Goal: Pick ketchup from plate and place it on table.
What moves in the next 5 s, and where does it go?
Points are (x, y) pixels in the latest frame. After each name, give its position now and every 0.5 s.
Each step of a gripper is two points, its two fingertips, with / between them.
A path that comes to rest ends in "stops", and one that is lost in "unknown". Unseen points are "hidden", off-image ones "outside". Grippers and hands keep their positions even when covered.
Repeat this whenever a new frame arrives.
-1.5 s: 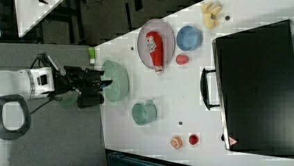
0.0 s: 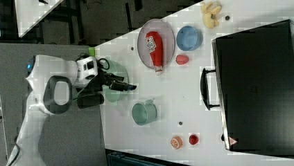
red ketchup bottle: (155, 50) (155, 50) (155, 50) (155, 50) (154, 51) (152, 52) (151, 53) (143, 58) (133, 64) (133, 73) (152, 90)
black robot gripper: (136, 87)/(124, 79) (148, 74)/(135, 71) (157, 63)/(145, 64) (161, 56)/(148, 59) (161, 55)/(148, 58) (160, 55)/(147, 57) (159, 55)/(146, 57) (151, 61)/(138, 61) (142, 68)/(127, 67) (142, 79)/(127, 76) (159, 95)/(145, 89)

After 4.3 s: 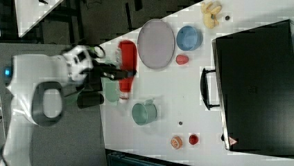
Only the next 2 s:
red ketchup bottle: (127, 67) (145, 84) (159, 93) (170, 97) (179, 101)
black robot gripper: (136, 73)/(120, 71) (153, 89)/(139, 84) (163, 99)/(150, 92) (167, 103)/(155, 95) (171, 107)/(159, 98)

